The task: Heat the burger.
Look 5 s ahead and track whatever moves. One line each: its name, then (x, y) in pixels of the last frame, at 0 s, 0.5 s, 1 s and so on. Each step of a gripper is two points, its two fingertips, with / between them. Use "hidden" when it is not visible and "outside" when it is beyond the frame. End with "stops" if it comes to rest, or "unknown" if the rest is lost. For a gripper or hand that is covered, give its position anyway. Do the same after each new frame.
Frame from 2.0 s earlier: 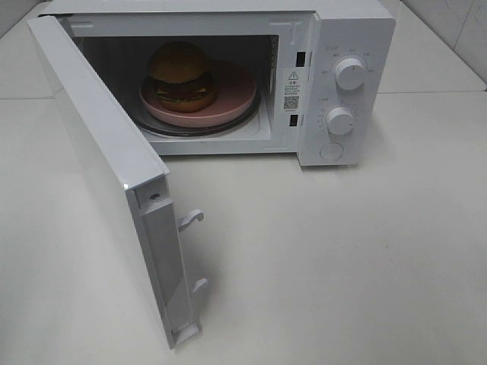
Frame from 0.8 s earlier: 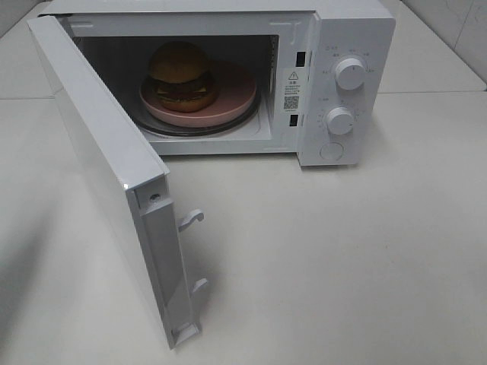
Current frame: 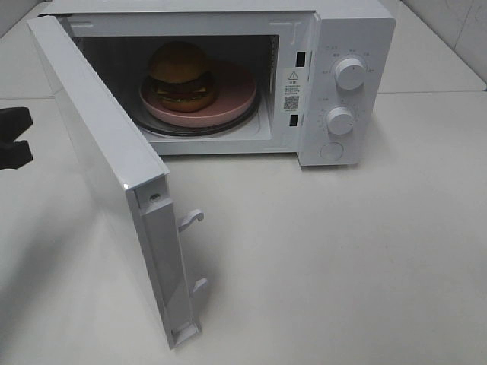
white microwave door: (113, 176) (129, 169) (148, 143) (167, 117) (182, 97) stops
left gripper: (28, 113)/(31, 121) (78, 118)/(81, 125) (114, 104)/(118, 111) (151, 91)/(156, 96) (186, 75)/(191, 79) (228, 78)/(234, 83) (263, 74)/(269, 78) (279, 71)/(285, 75) (246, 144)/(260, 153) (221, 203)/(240, 215) outside

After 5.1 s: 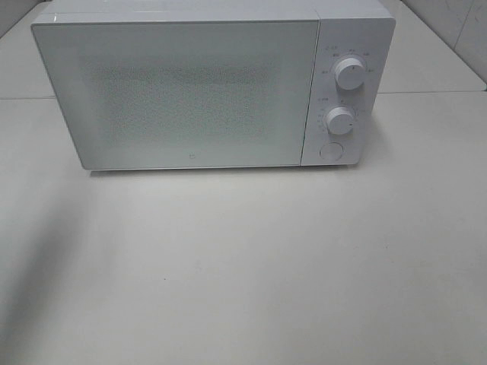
right gripper: outside outside outside outside outside outside outside outside (468, 44)/(485, 46) (442, 62)/(478, 61) (400, 91)/(464, 88)

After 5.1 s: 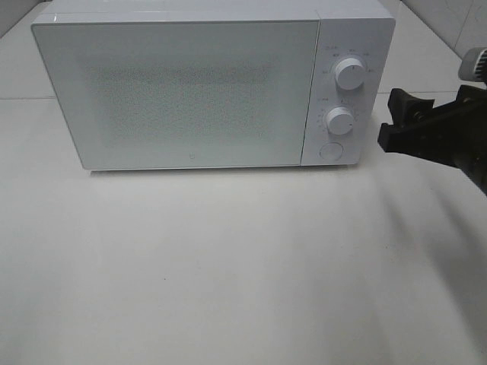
right gripper: (394, 95)/(462, 91) (341, 110)/(401, 109) (310, 118)/(367, 117) (315, 121)/(367, 119) (310, 115)/(361, 115) (316, 115)/(364, 116) (320, 116)/(360, 117) (326, 116)/(353, 120) (329, 113)/(351, 127) (338, 107)/(341, 135) (339, 107)/(338, 135)

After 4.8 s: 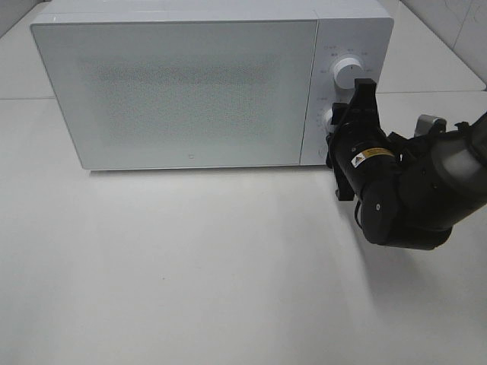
right gripper: (340, 107)/(338, 135) (338, 107)/(339, 135) (326, 103)/(331, 148) (319, 95)/(330, 157) (319, 94)/(345, 100) (316, 106)/(344, 74) (370, 135)/(398, 90) outside outside outside outside

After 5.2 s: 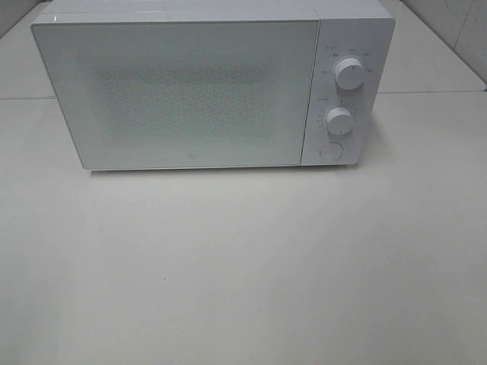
right gripper: outside outside outside outside outside outside (441, 129)/(439, 137) (371, 153)/(369, 160) (343, 149)/(341, 156) (340, 149)/(338, 156) (336, 150)/(336, 156)

